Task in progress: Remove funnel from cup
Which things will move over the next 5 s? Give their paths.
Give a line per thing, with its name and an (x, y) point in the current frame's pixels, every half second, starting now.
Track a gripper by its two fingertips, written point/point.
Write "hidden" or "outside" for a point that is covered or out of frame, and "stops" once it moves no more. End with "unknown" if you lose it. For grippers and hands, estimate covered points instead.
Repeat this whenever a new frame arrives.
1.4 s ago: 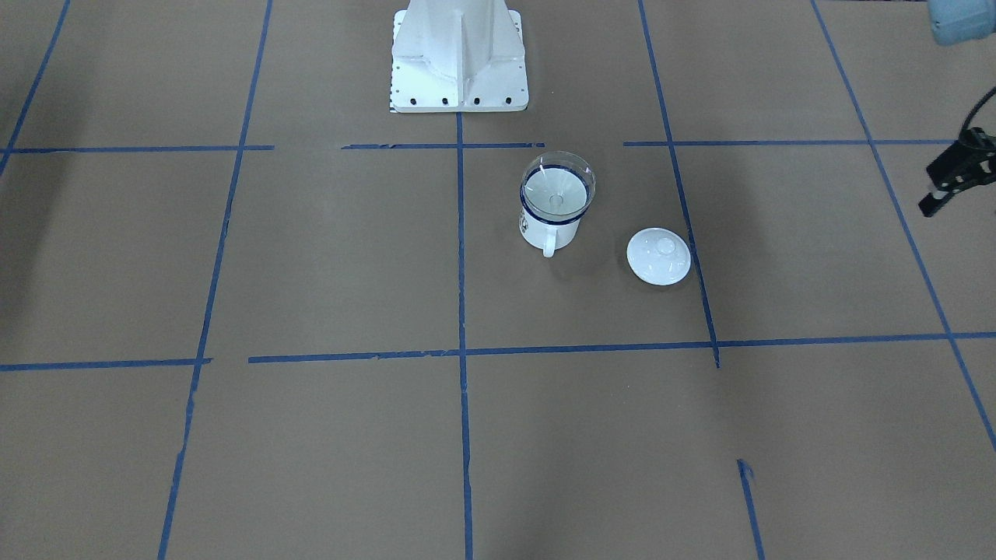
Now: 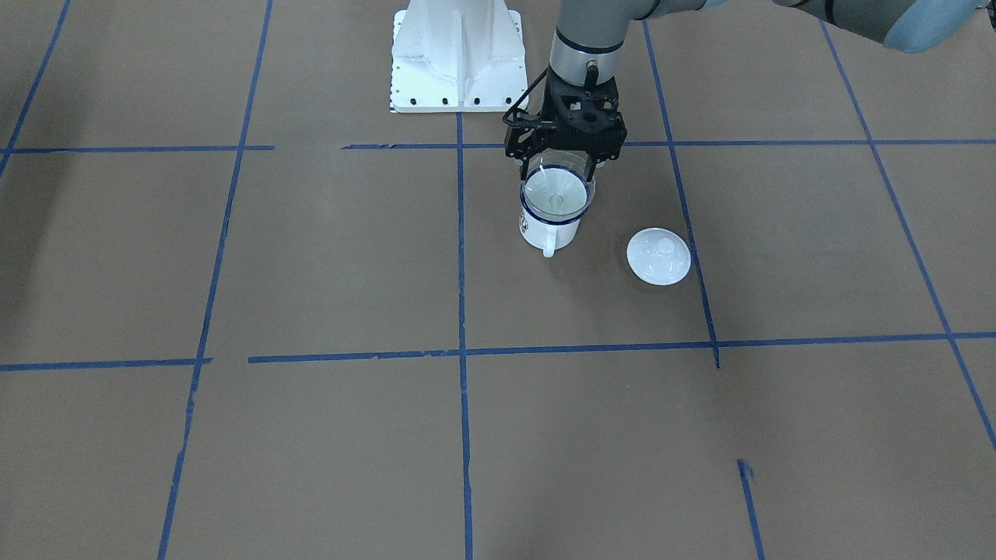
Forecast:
clear plastic funnel: (557, 187) (561, 190) (564, 193) (565, 189) (575, 200) (612, 255) (648, 310) (677, 363) (679, 407) (681, 398) (683, 390)
robot's left gripper: (586, 180)/(527, 178) (562, 193)/(516, 192) (543, 201)/(519, 200) (531, 198)/(528, 197) (531, 169)/(528, 169) (595, 164)/(592, 164) (639, 243)/(636, 243) (664, 371)/(663, 372) (682, 410)/(681, 411) (703, 404)/(703, 405) (685, 392)/(685, 392)

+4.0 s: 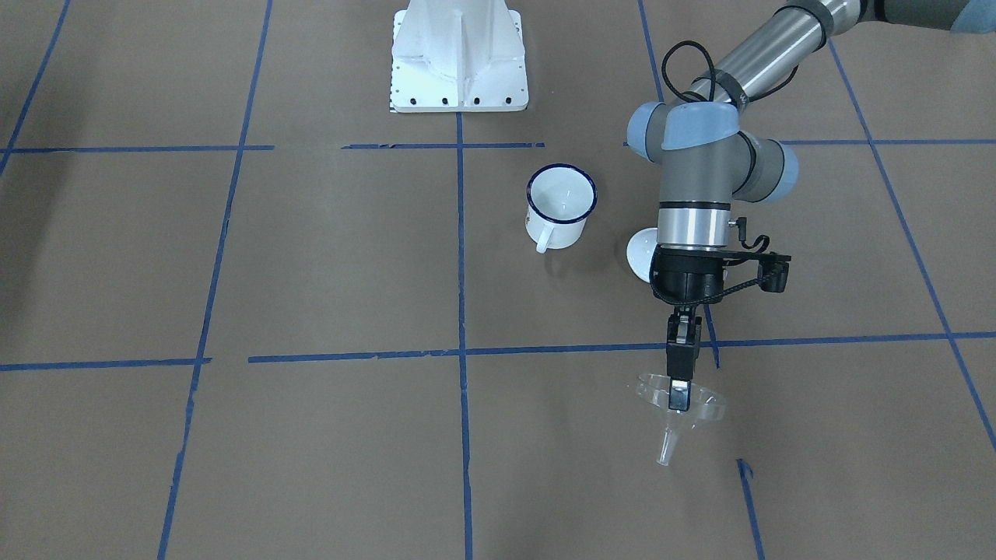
robot's left gripper: (679, 410)/(678, 411) (703, 405)/(703, 406) (686, 392)/(686, 393) (683, 383)/(681, 393) (687, 351)/(668, 366) (700, 288)/(659, 298) (690, 255)/(638, 255) (701, 256)/(648, 249) (700, 264)/(651, 259) stops

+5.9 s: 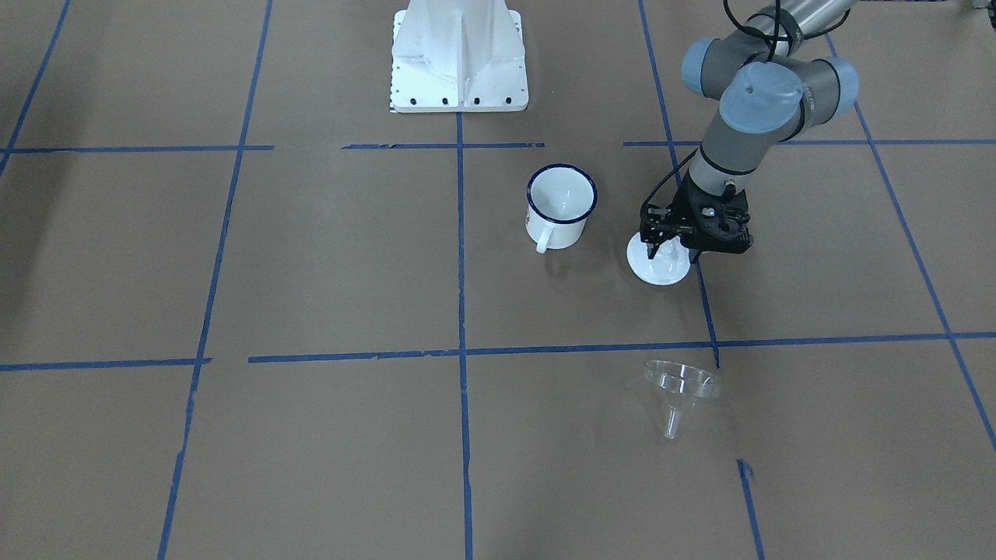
white round lid: (658, 257) (658, 257) (658, 257) (660, 251) (656, 231) (638, 186) (596, 174) (566, 181) stops
robot's left gripper: (689, 261)/(651, 256) (681, 257)/(646, 252) (679, 256)/(648, 252) (677, 252)/(657, 249) (681, 229)/(660, 227) (665, 175)/(642, 175) (597, 155)/(575, 157) (582, 183)/(560, 186) stops

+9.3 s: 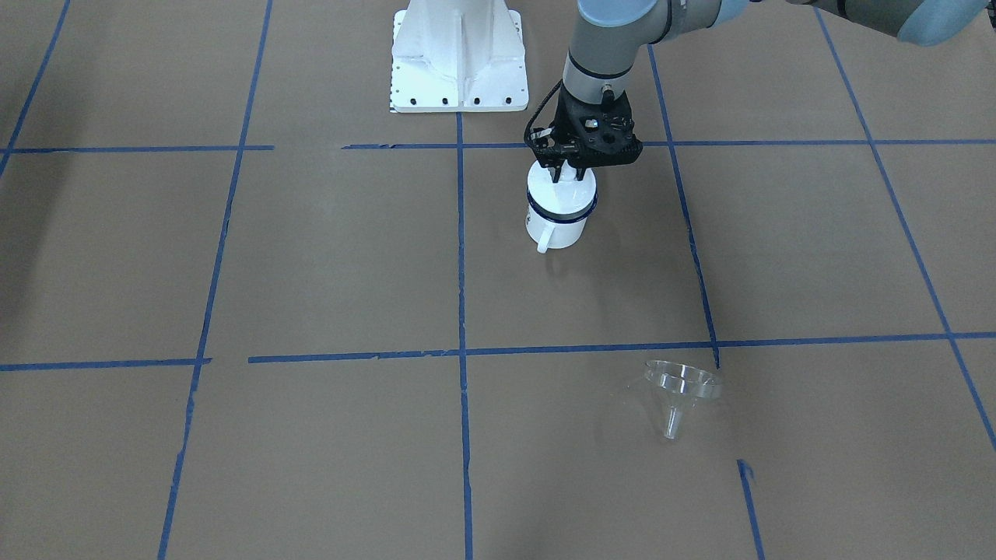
robot's left gripper: (577, 179)/(556, 181) (577, 179)/(556, 181) (577, 181)/(556, 183) (581, 185)/(560, 187) (584, 188)/(563, 190) (584, 189)/(563, 190) (588, 188)/(560, 190) (603, 182)/(547, 186) (614, 190)/(557, 195) (703, 237)/(639, 234) (921, 269)/(847, 259)

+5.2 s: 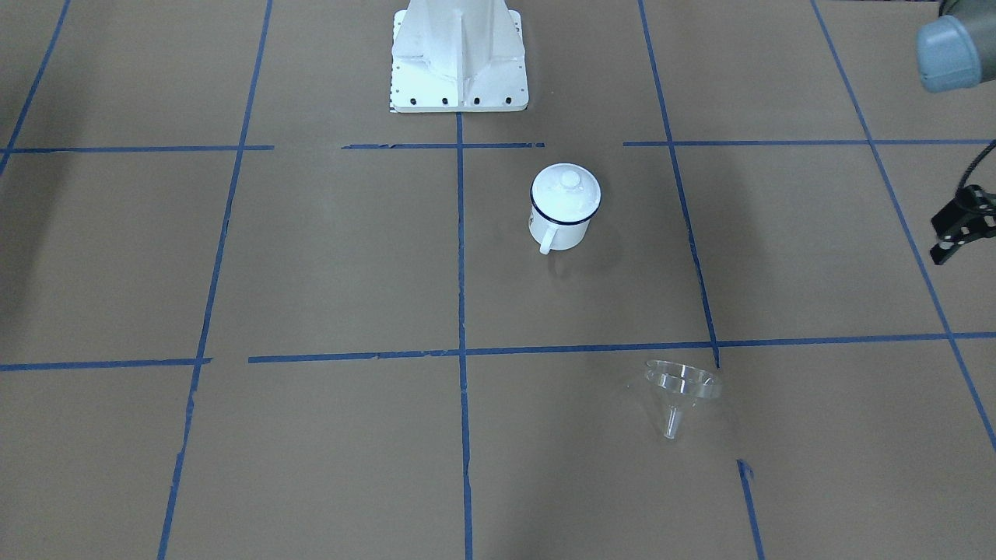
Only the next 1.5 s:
robot's left gripper: outside/(937, 260) outside outside outside

